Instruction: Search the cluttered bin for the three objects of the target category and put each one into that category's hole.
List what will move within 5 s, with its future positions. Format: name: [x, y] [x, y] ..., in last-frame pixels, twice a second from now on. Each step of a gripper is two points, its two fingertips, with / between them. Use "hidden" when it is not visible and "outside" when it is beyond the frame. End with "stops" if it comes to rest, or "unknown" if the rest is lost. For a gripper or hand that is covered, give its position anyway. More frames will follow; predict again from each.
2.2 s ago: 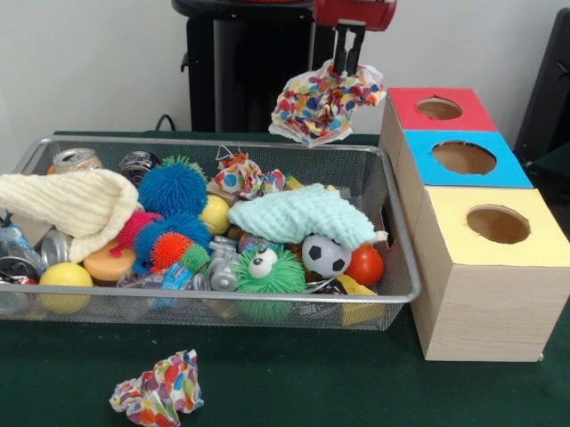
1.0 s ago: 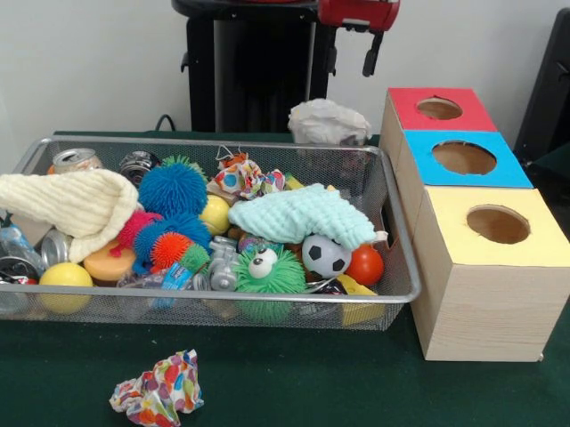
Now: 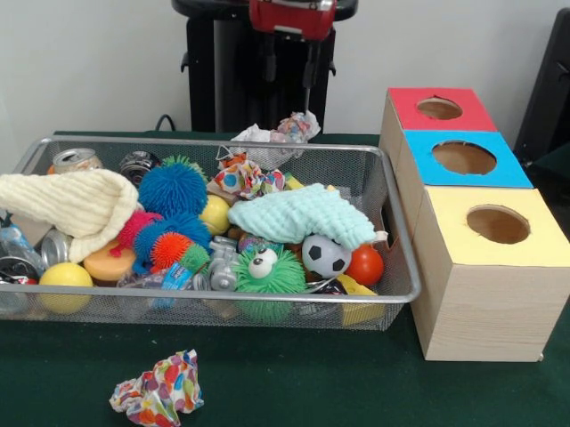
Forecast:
gripper: [299, 84]/[270, 79] [271, 114]/[240, 108] [253, 145]/[219, 139] [247, 138]/[212, 131] [227, 130]/[189, 123] [201, 164]/[162, 157] [185, 222]/[148, 219] [191, 248]/[154, 247] [200, 261]/[164, 262] [203, 277]/[169, 279] [202, 286]/[167, 288]

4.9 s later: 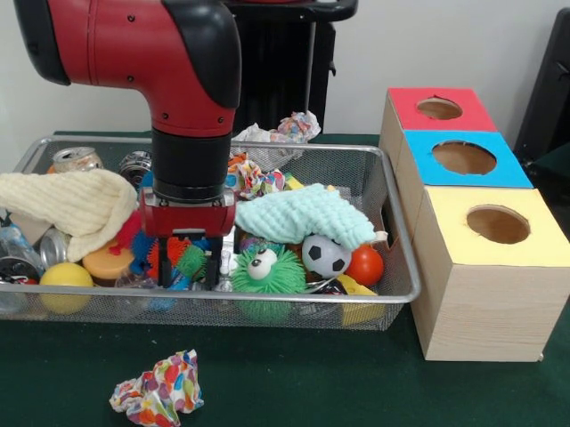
crushed plastic bottle with blue label: [157, 294] [161, 293] [163, 293] [163, 293] [163, 286] [179, 278] [184, 275] stops
gripper: [201, 285]/[167, 287] [201, 286]/[167, 288] [182, 288]/[182, 288] [183, 289]/[183, 289] [183, 280]/[183, 280] [186, 242]/[186, 242] [185, 208]/[185, 208] [186, 197]/[186, 197] [196, 216]/[196, 216] [225, 239]/[188, 241] [226, 242]/[189, 243]

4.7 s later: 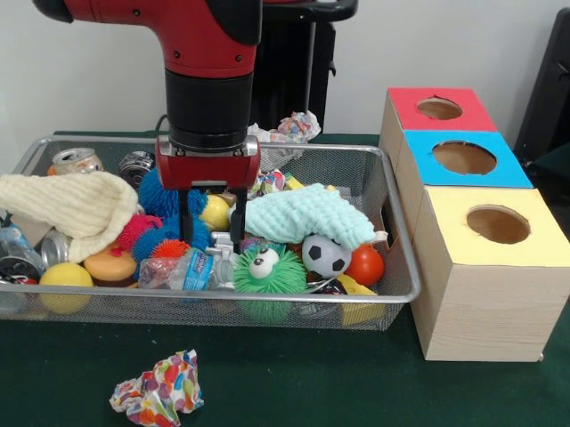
crushed plastic bottle with blue label: [184, 275] [184, 275] [184, 275] [184, 275] [188, 275] [191, 277] [193, 278] [195, 280] [194, 284] stops
gripper: [226, 241]/[189, 243] [226, 244]/[189, 246] [217, 253]/[181, 255] [197, 253]/[162, 255] [207, 257]/[171, 259] [221, 264]/[187, 266] [220, 267]/[186, 270] [211, 270]/[190, 272] [199, 277]/[199, 277] [200, 279]/[200, 279] [195, 274]/[195, 274]

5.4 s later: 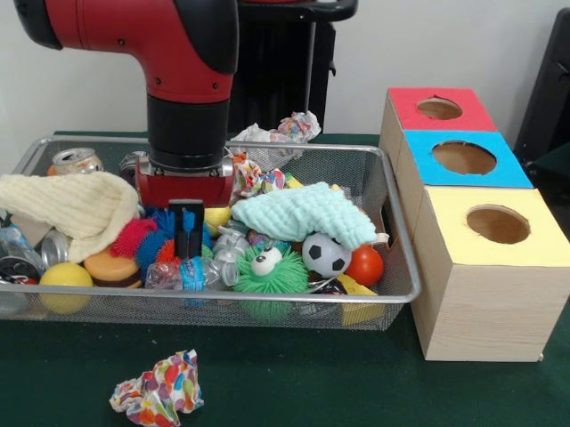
gripper: [183, 258]/[183, 258] [163, 234]/[163, 234] [172, 230]/[148, 230] [180, 231]/[140, 230] [180, 232]/[141, 231] [194, 243]/[154, 245] [212, 258]/[174, 263] [225, 269]/[188, 278] [229, 272]/[191, 284] [207, 269]/[168, 280] [200, 265]/[161, 277]

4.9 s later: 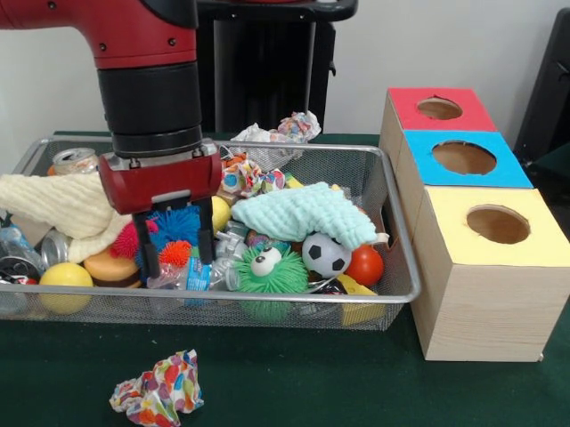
gripper: [198, 267]/[158, 278] [218, 261]/[179, 272] [249, 247]/[214, 259] [243, 234]/[209, 247] [214, 223]/[181, 235] [205, 224]/[175, 235] [219, 232]/[191, 243] [229, 241]/[202, 254] [212, 242]/[184, 255] [211, 243]/[183, 255] [216, 243]/[188, 255]

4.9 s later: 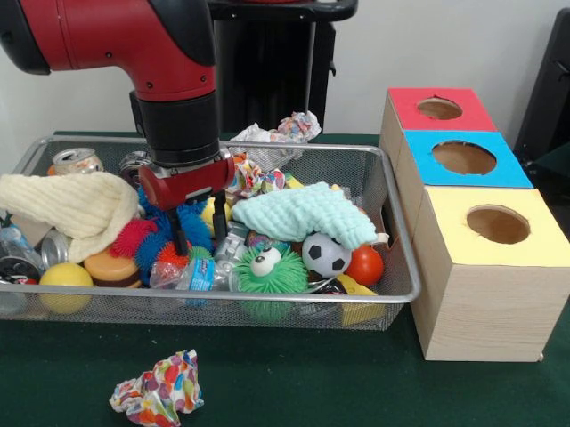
gripper: [216, 243]/[188, 255] [215, 243]/[188, 255] [217, 243]/[189, 255] [211, 249]/[182, 261] [205, 255]/[175, 267] [208, 262]/[178, 274] [210, 263]/[180, 275] [208, 264]/[177, 275] [209, 265]/[179, 278] stops

